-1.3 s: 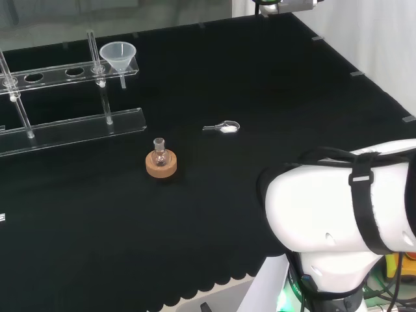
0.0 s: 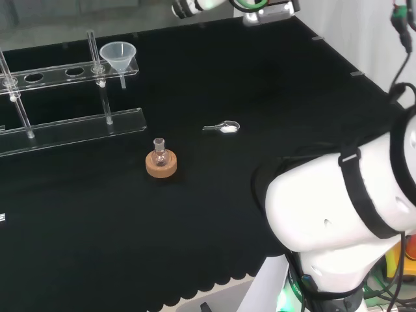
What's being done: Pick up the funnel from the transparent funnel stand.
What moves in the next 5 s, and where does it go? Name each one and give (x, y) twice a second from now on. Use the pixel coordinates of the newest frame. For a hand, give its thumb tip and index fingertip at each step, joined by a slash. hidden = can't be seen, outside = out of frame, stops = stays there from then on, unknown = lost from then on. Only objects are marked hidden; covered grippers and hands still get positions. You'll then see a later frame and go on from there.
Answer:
white robot hand: (176, 13)/(195, 0) (152, 11)/(174, 0) (125, 10)/(148, 0) (104, 21)/(133, 6) (84, 34)/(120, 13) (91, 46)/(122, 24) (95, 52)/(125, 30) (96, 54)/(127, 31) (94, 55)/(125, 32) (92, 62)/(121, 38) (95, 68)/(120, 45)

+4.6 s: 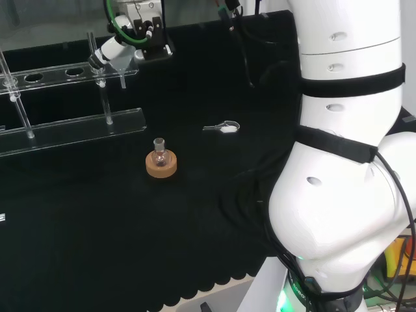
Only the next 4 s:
translucent plastic funnel: (119, 59) (119, 59) (119, 61) (118, 61) (118, 62) (119, 55) (117, 44) (111, 22) (107, 9)
white robot hand: (92, 64)/(121, 40) (96, 69)/(120, 47) (101, 73)/(121, 53) (106, 69)/(120, 55) (110, 70)/(122, 57) (112, 66)/(123, 52) (111, 57)/(122, 43) (106, 35)/(116, 21) (102, 22)/(113, 8)

